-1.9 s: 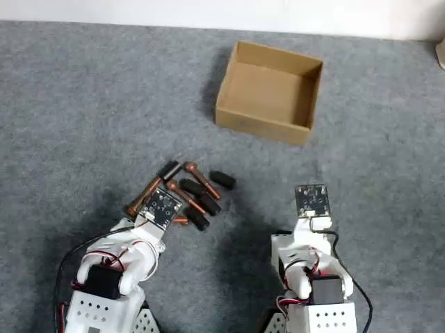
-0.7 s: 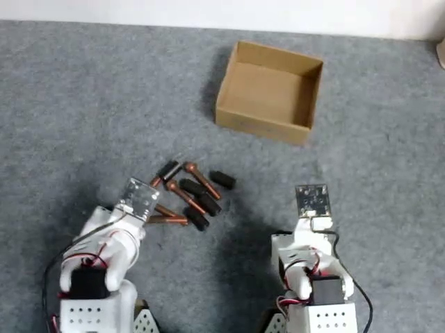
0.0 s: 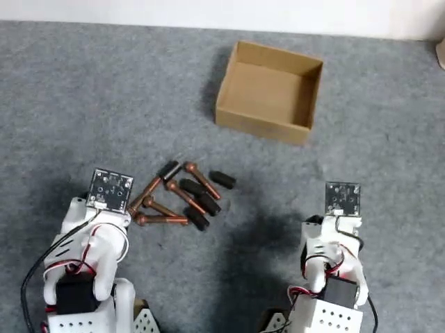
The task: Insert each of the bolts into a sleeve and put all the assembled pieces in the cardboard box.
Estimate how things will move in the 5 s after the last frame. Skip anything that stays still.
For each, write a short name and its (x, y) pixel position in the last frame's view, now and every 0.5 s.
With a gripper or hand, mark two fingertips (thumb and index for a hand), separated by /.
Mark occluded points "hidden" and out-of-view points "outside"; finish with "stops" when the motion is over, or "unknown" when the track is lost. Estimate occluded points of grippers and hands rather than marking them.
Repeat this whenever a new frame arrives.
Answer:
black sleeve: (222, 180) (222, 180) (222, 180) hidden hidden hidden hidden hidden hidden (270, 185) (280, 200)
left gripper: (95, 198)/(101, 199) (102, 170)/(109, 171) (108, 170)/(120, 170) (111, 170)/(124, 170) (111, 170)/(124, 170) (111, 170)/(124, 170) (111, 170)/(124, 170) (111, 171)/(124, 171) (114, 172)/(127, 172) (135, 172)/(148, 173) (172, 169)/(188, 169)
right gripper: (311, 218)/(316, 217) (284, 212)/(290, 209) (253, 197)/(262, 190) (223, 186)/(236, 176) (211, 180)/(225, 168) (212, 181)/(227, 169) (216, 184)/(227, 174) (220, 183)/(229, 175) (236, 182)/(246, 175) (265, 190)/(276, 184) (274, 204)/(286, 199)

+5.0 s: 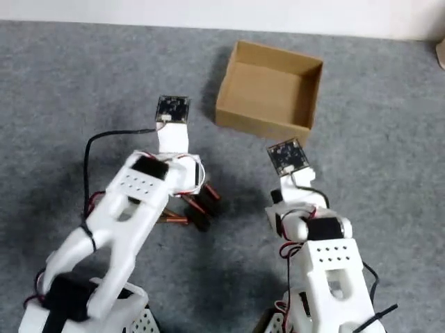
black sleeve: (280, 200) (280, 200) (279, 200) (278, 203) (278, 203) (278, 202) (280, 197) (283, 188) (271, 185) (260, 183) (239, 187)
copper bolt: (202, 180) (207, 178) (213, 176) (213, 176) (216, 176) (215, 179) (209, 188) (201, 181) (193, 168) (184, 155) (183, 149)
black sleeve: (209, 204) (209, 204) (209, 204) (209, 204) (209, 204) (209, 207) (208, 217) (211, 206) stops
left gripper: (172, 169)/(188, 169) (184, 173)/(202, 171) (194, 176)/(210, 173) (202, 164)/(218, 163) (209, 169)/(224, 168) (210, 173)/(221, 174) (204, 180)/(214, 183) (195, 175)/(204, 178) (187, 164)/(197, 164) (179, 153)/(190, 150) (177, 147)/(189, 142)
right gripper: (274, 204)/(286, 199) (274, 203)/(286, 198) (273, 203)/(285, 198) (273, 207)/(284, 202) (273, 207)/(284, 202) (273, 206)/(284, 201) (274, 202)/(286, 197) (276, 193)/(289, 189) (264, 190)/(278, 186) (252, 187)/(267, 182) (232, 192)/(246, 185)

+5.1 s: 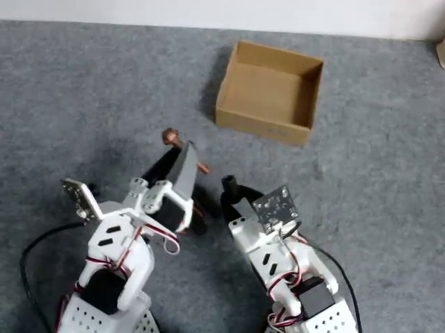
black sleeve: (232, 189) (232, 190) (224, 201) (224, 201) (224, 201) (222, 205) (222, 206) (221, 205) (221, 205) (224, 204) (234, 200)
copper bolt: (185, 150) (208, 166) (208, 167) (209, 170) (209, 173) (208, 178) (207, 180) (217, 194) (221, 200) (224, 199) (235, 198)
left gripper: (179, 148)/(190, 143) (202, 162)/(213, 158) (202, 162)/(213, 158) (202, 165)/(213, 162) (202, 168)/(213, 165) (200, 172)/(211, 169) (199, 175)/(211, 171) (210, 187)/(235, 190) (214, 192)/(249, 199) (209, 193)/(240, 197) (196, 191)/(203, 188)
right gripper: (225, 195)/(238, 187) (225, 195)/(238, 187) (216, 205)/(230, 198) (216, 205)/(230, 196) (216, 204)/(230, 195) (214, 207)/(229, 198) (214, 207)/(229, 199) (215, 205)/(230, 197) (216, 205)/(230, 196) (218, 204)/(232, 195) (227, 200)/(241, 192)

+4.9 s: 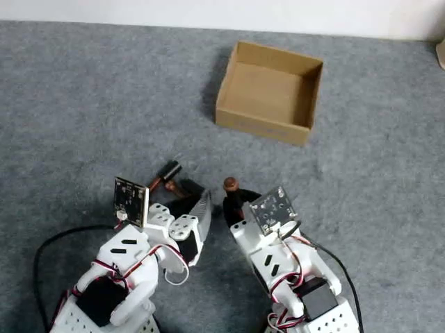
black sleeve: (234, 200) (234, 202) (240, 200) (256, 193) (270, 150) (285, 90) (300, 87) hidden hidden hidden hidden
copper bolt: (235, 197) (235, 200) (241, 198) (257, 192) (271, 151) (286, 94) (300, 91) hidden hidden hidden hidden
left gripper: (201, 194)/(209, 191) (174, 176)/(179, 176) (158, 172)/(164, 173) (152, 173)/(158, 175) (149, 173)/(156, 175) (149, 173)/(156, 175) (149, 173)/(156, 175) (149, 173)/(156, 175) (149, 173)/(156, 175) (147, 173)/(154, 174) (138, 171)/(146, 171)
right gripper: (227, 200)/(241, 191) (227, 202)/(241, 194) (232, 200)/(246, 193) (247, 193)/(263, 188) (262, 154)/(277, 150) (280, 99)/(293, 96) (294, 96)/(307, 94) (295, 103)/(309, 102) (292, 101)/(311, 99) (276, 104)/(294, 101) (243, 163)/(259, 154)
hand on the right: outside outside outside outside outside (369, 330)/(382, 321) (360, 329)/(379, 308) (360, 331)/(387, 321) (369, 332)/(395, 326) outside outside

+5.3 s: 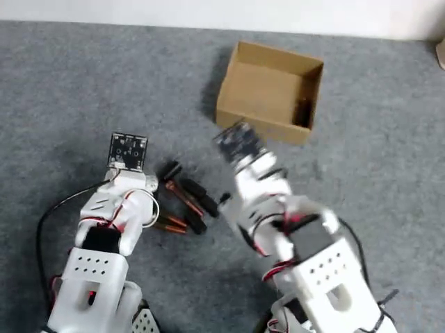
black sleeve: (211, 206) hidden hidden hidden hidden hidden (229, 205) (242, 210) (248, 215) stops
copper bolt: (184, 198) (184, 198) (184, 198) (180, 196) (177, 195) stops
left gripper: (133, 169)/(140, 169) (132, 169)/(143, 168) (127, 168)/(141, 164) (124, 167)/(139, 164) (123, 167)/(138, 163) (123, 167)/(138, 163) (135, 170)/(150, 169) (148, 174)/(164, 170) (156, 179)/(171, 172) (159, 185)/(174, 176) (161, 192)/(176, 183)
right gripper: (223, 199)/(238, 186) (191, 217)/(204, 201) (195, 219)/(209, 203) (195, 215)/(208, 200) (196, 211)/(209, 198) (200, 207)/(210, 196) (222, 208)/(234, 199) (235, 212)/(247, 204) (240, 216)/(253, 209) stops

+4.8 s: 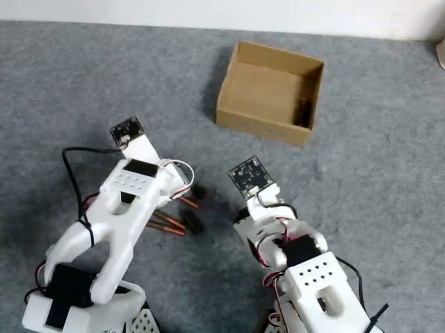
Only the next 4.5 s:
black sleeve: (248, 217) (248, 217) (248, 217) (248, 217) (248, 213) (240, 213) (236, 210) (233, 206) (231, 206) (229, 207)
copper bolt: (177, 194) (175, 198) (172, 198) (165, 189) (163, 180) (182, 171) (195, 172) (204, 174) stops
left gripper: (159, 187)/(175, 178) (163, 198)/(177, 190) (166, 197)/(176, 193) (159, 187)/(169, 184) (158, 177)/(170, 173) (174, 162)/(187, 161) (188, 164)/(201, 163) (198, 170)/(211, 168) stops
right gripper: (241, 218)/(253, 210) (241, 218)/(253, 210) (241, 218)/(253, 210) (241, 218)/(253, 210) (239, 211)/(252, 204) (231, 210)/(244, 204) (226, 206)/(240, 199) (222, 202)/(236, 194) (219, 203)/(234, 194) (217, 204)/(232, 194)

